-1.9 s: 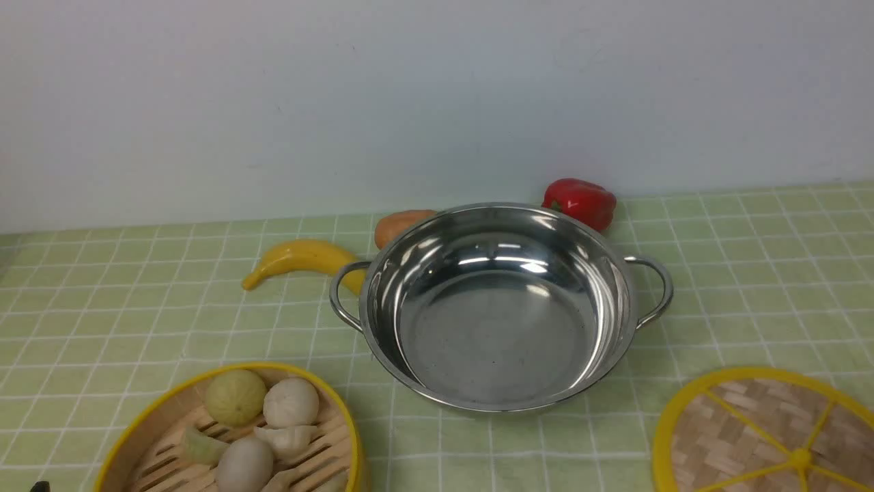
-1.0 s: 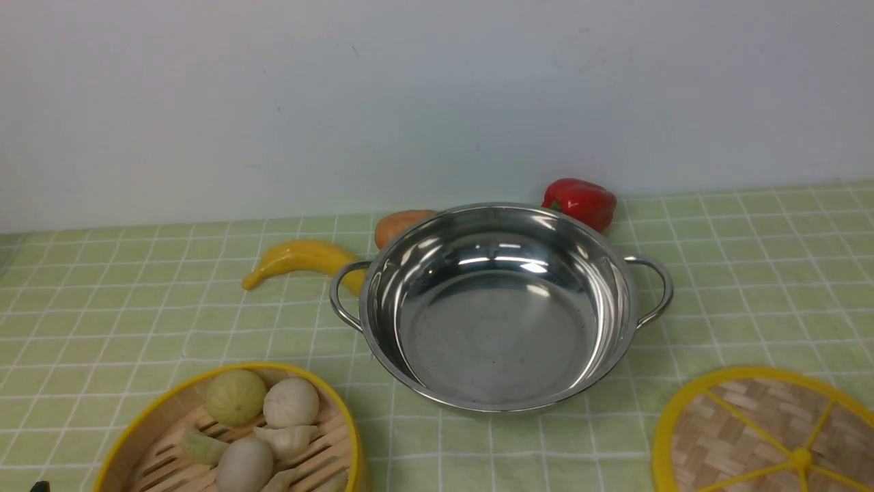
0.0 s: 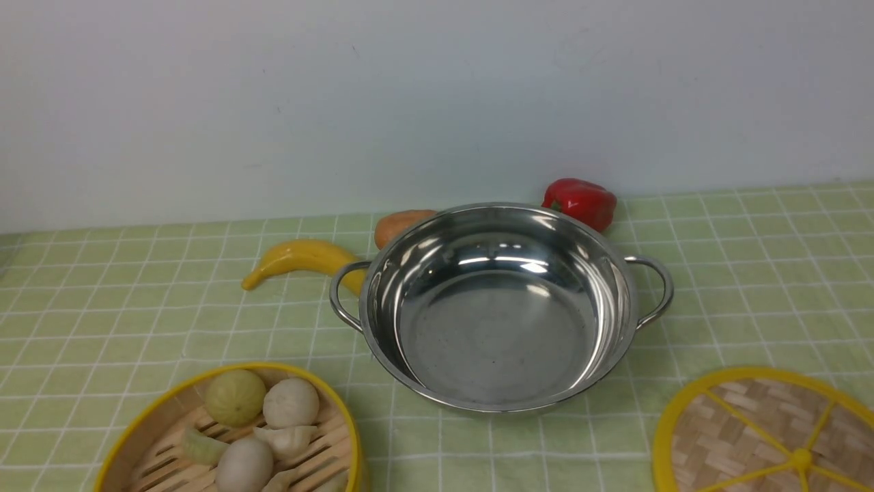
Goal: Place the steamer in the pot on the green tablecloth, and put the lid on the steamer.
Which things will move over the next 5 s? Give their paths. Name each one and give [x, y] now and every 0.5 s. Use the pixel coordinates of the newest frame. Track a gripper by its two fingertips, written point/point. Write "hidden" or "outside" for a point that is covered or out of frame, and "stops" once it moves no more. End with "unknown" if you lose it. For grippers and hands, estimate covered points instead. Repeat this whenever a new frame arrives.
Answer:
bamboo steamer basket with dumplings: [229, 467] [229, 467] [229, 467] [229, 467] [229, 467] [229, 467] [185, 458] [146, 353] [310, 190] [459, 243] [483, 298]
robot's left gripper: outside outside outside [43, 484]/[83, 480] [82, 484]/[117, 483] outside outside outside [195, 179]/[201, 178] [376, 214]/[381, 215] [390, 269]/[394, 270]
robot's right gripper: outside outside outside [867, 391]/outside [850, 388]/outside [850, 388]/outside [850, 399]/outside [850, 400]/outside [850, 400]/outside [850, 406]/outside [850, 407]/outside

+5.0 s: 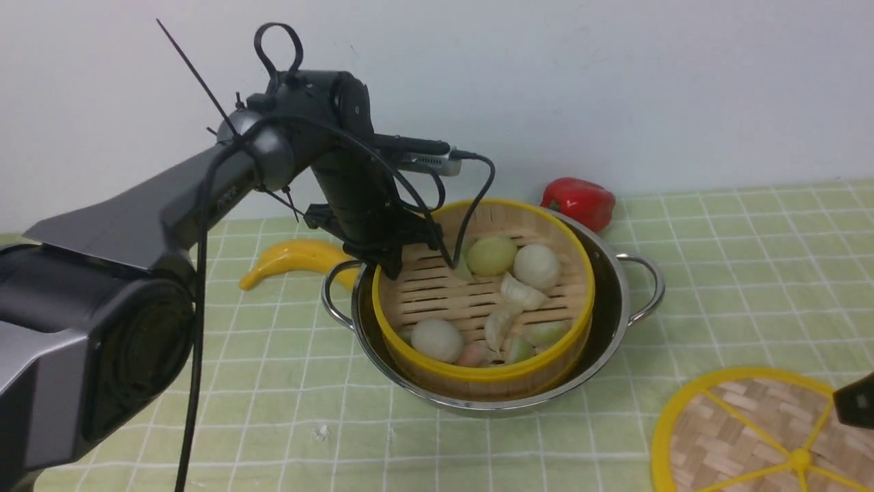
yellow-rimmed woven lid: [796, 461] [796, 461] [796, 461] [796, 461] [798, 458] [807, 443] [816, 428] [796, 405] [659, 348] [522, 292] [494, 283]
robot's left gripper: [390, 269]/[394, 270] [390, 264]/[406, 267] [350, 95]/[396, 103] [230, 31]/[258, 35] [158, 313]/[158, 313] [173, 456]/[174, 456] stops
robot's right gripper: [850, 407]/outside [849, 409]/outside [832, 388]/[864, 390] [821, 427]/[853, 426] [810, 449]/[843, 445] [803, 455]/[835, 452] [792, 466]/[811, 464] [836, 350]/[856, 346] [581, 167]/[597, 163] [490, 247]/[505, 242] [490, 259]/[504, 254]

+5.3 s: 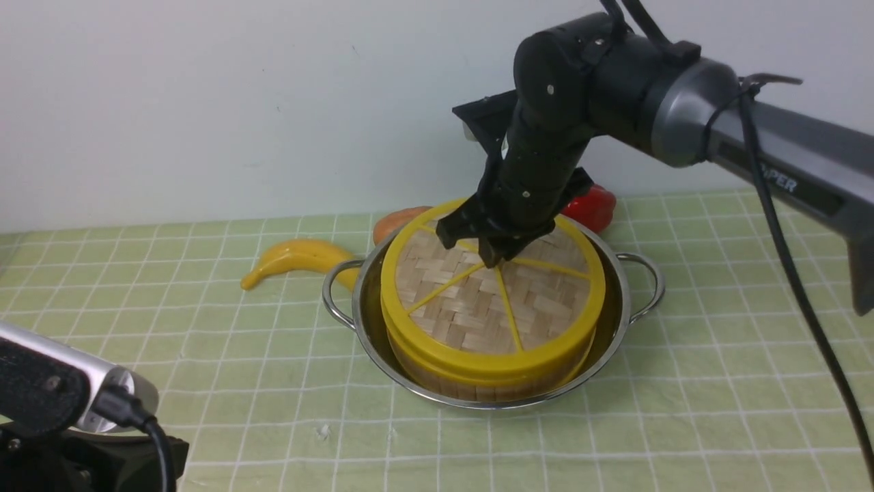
robot's right gripper: [488, 258]/[502, 253] [472, 248]/[486, 244] [472, 241]/[486, 237] [492, 240]/[507, 235] [491, 259]/[504, 254] [489, 261]/[502, 255] [477, 257]/[490, 251] [478, 248]/[492, 243] [487, 253]/[501, 247] [488, 261]/[502, 256] [488, 261]/[501, 255]

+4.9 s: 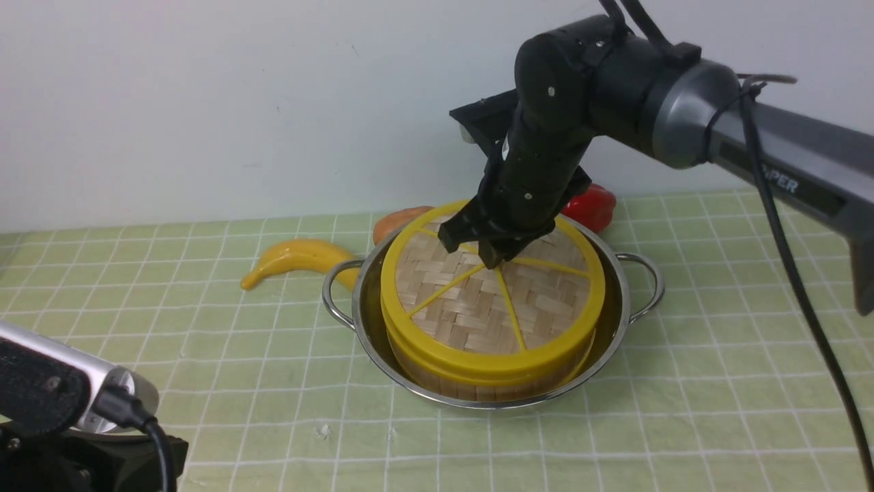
robot's left gripper: [170, 456]/[175, 458] [170, 455]/[175, 457] [170, 455]/[175, 457] [170, 455]/[175, 457] [170, 455]/[175, 457] [170, 455]/[175, 457] [170, 455]/[175, 457] [170, 455]/[175, 457] [167, 397]/[173, 399] [166, 383]/[174, 386] [164, 382]/[176, 387]
robot's right gripper: [488, 261]/[501, 255] [482, 254]/[496, 248] [484, 263]/[498, 257] [484, 263]/[498, 258] [491, 266]/[504, 260] [490, 261]/[505, 255] [493, 260]/[514, 251] [454, 125]/[495, 108] outside [758, 317]/[758, 316] [758, 318]/[762, 315]

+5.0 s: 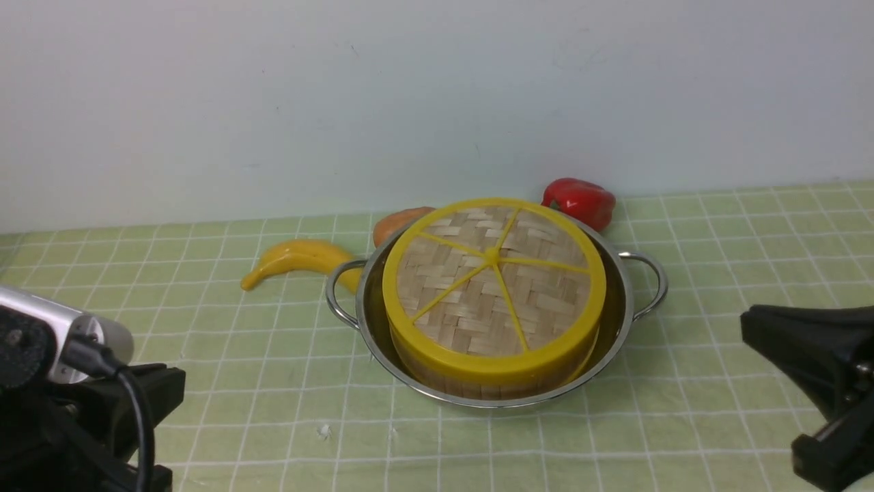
robot's left gripper: [164, 382]/[176, 387] [162, 381]/[179, 387] [161, 380]/[180, 387] [152, 377]/[175, 386] outside/[25, 463] [11, 484]/[49, 487] stops
robot's right gripper: [762, 316]/[767, 313] outside outside outside stops

